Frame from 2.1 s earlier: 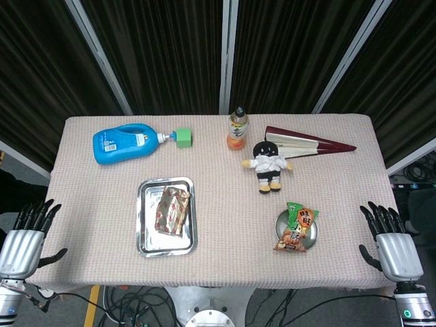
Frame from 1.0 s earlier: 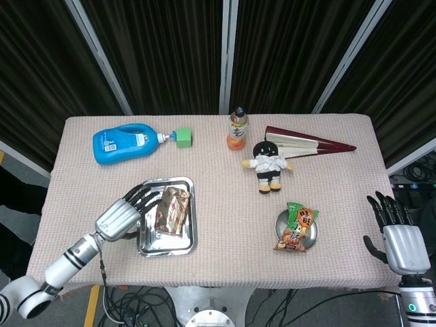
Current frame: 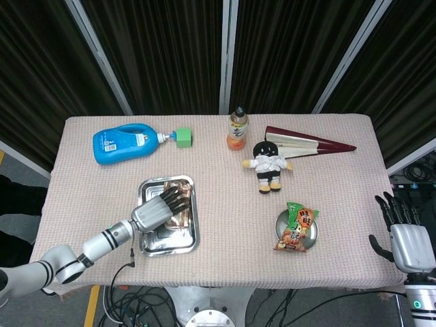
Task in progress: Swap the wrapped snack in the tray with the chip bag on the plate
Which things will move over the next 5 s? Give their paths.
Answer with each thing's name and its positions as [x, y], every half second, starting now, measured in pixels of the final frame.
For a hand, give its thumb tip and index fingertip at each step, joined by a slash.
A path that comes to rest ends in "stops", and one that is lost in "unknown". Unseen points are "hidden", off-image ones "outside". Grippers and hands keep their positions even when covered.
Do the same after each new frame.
gold foil wrapped snack: [176, 204] [175, 204] [179, 201] [198, 193] [218, 188] [221, 185] stops
green and orange chip bag: [296, 228] [296, 228] [296, 228] [296, 228] [296, 228] [296, 228] [296, 228] [296, 228] [287, 229] [260, 231] [225, 238]
left robot hand: [169, 228]/[189, 206] [168, 230]/[184, 207] [174, 220]/[189, 203] [195, 211]/[209, 202] [208, 201]/[226, 189] [184, 191]/[208, 167] [120, 202]/[131, 166] [81, 217]/[80, 176] [72, 224]/[68, 183] [62, 227]/[54, 186] [54, 232]/[44, 192]
right robot hand: [371, 235]/[375, 196] [370, 236]/[375, 197] [370, 236]/[375, 197] [372, 236]/[378, 197] [373, 235]/[379, 197] [364, 235]/[365, 197] [332, 238]/[316, 201] [305, 241]/[286, 210] [289, 236]/[275, 216] [263, 233]/[249, 216] [225, 236]/[208, 218]

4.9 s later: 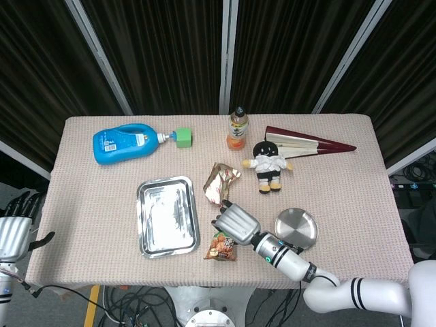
gold foil wrapped snack: [221, 185] [221, 185] [221, 185] [221, 185] [220, 186] [222, 186] [257, 199] [286, 223] [292, 225] stops
left robot hand: [54, 232]/[45, 192] [52, 230]/[42, 189] [57, 230]/[48, 190] [61, 233]/[57, 192] [63, 235]/[59, 193] [63, 233]/[59, 192] [71, 231]/[69, 190] [77, 231]/[76, 190] [76, 231]/[75, 191] [95, 230]/[104, 191] [154, 232]/[182, 210]
right robot hand: [225, 237]/[213, 222] [223, 233]/[192, 202] [242, 200]/[213, 167] [228, 194]/[209, 174] [224, 192]/[205, 171] [227, 186]/[213, 167] [263, 198]/[250, 178] [292, 223]/[275, 199] [297, 228]/[272, 198] [307, 212]/[288, 169] [334, 185]/[337, 131]

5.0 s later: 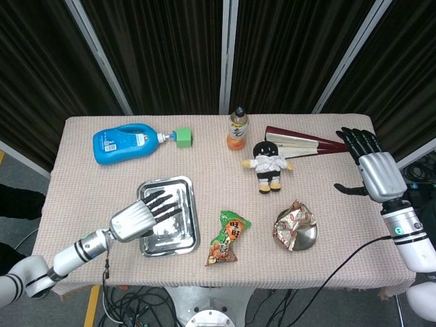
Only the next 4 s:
green and orange chip bag: [226, 238] [226, 238] [227, 238] [227, 237] [224, 233] [206, 222] [169, 210] [166, 212] [166, 212]
left robot hand: [154, 232]/[182, 210] [206, 247]/[232, 239] [228, 249]/[255, 243] [224, 249]/[244, 241] [218, 245]/[232, 239] [201, 232]/[215, 225] [152, 214]/[168, 197] [100, 223]/[111, 190] [55, 244]/[50, 204]
right robot hand: [334, 185]/[337, 131] [357, 182]/[370, 128] [369, 180]/[386, 125] [366, 180]/[384, 125] [365, 180]/[384, 126] [363, 181]/[380, 127] [361, 189]/[373, 137] [367, 221]/[376, 171] [369, 254]/[377, 208]

